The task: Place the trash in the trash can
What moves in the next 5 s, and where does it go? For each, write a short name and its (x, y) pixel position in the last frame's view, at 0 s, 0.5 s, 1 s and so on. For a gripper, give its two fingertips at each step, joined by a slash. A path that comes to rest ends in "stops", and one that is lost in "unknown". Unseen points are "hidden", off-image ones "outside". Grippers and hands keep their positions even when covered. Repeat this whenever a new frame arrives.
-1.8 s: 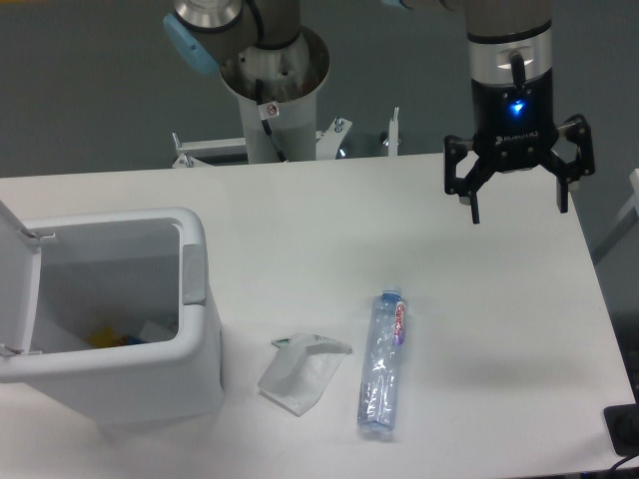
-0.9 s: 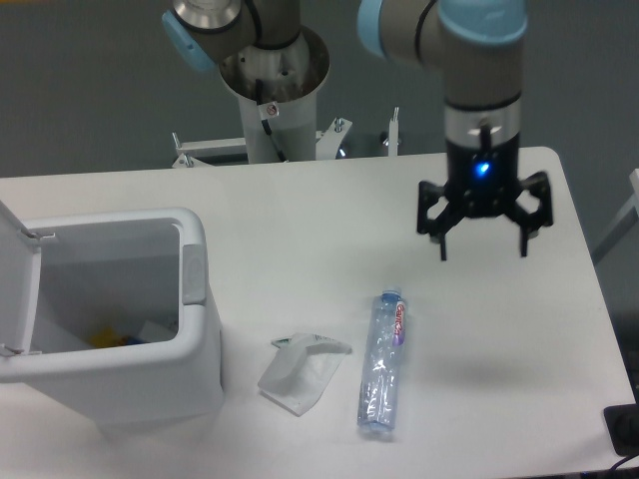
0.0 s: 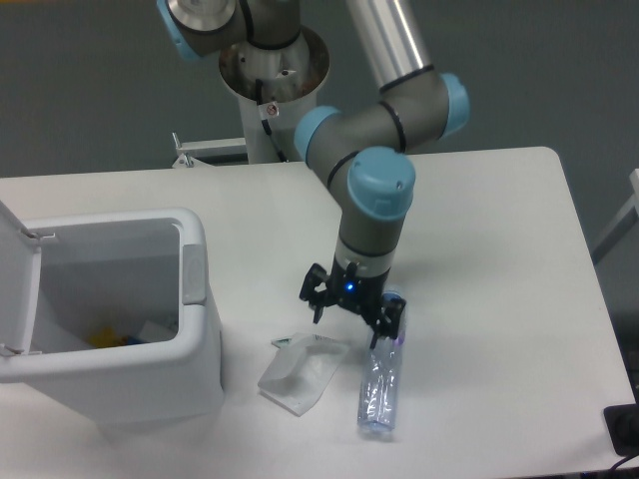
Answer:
white plastic wrapper: (302, 372) (302, 372) (305, 378) (311, 388) (315, 396) (221, 345) (126, 295) (126, 313) (132, 327) stops
gripper: (373, 337)/(322, 314) (334, 370)/(286, 343) (303, 369)/(285, 359) (293, 364)/(293, 364) (305, 387)/(305, 387) (275, 316)/(275, 316) (79, 266)/(78, 266) (111, 245)/(27, 212) (316, 277)/(229, 266) (461, 341)/(391, 345) (429, 382)/(370, 385)

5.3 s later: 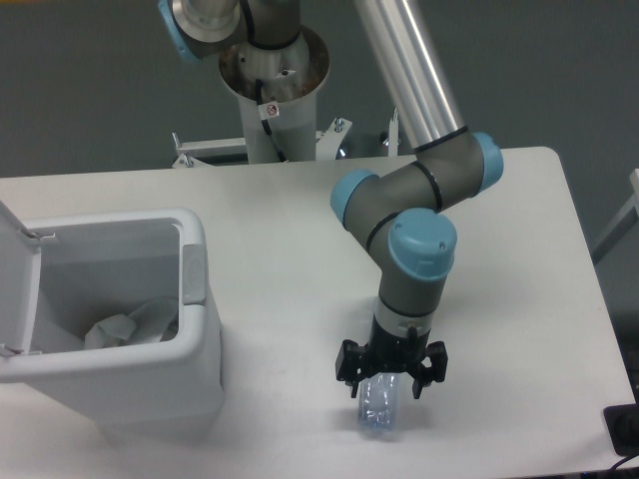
clear plastic bottle: (382, 363) (382, 363) (382, 363) (382, 363) (382, 365) (385, 373) (388, 384) (372, 348) (267, 308) (112, 327) (94, 318)
gripper: (409, 394)/(352, 392) (408, 397)/(353, 393) (408, 402)/(353, 396) (401, 407)/(356, 401) (396, 406)/(360, 402) (396, 407)/(362, 403) (407, 422)/(367, 419) (429, 396)/(374, 401) (292, 343)/(224, 341) (101, 382)/(35, 368) (96, 383)/(36, 368)

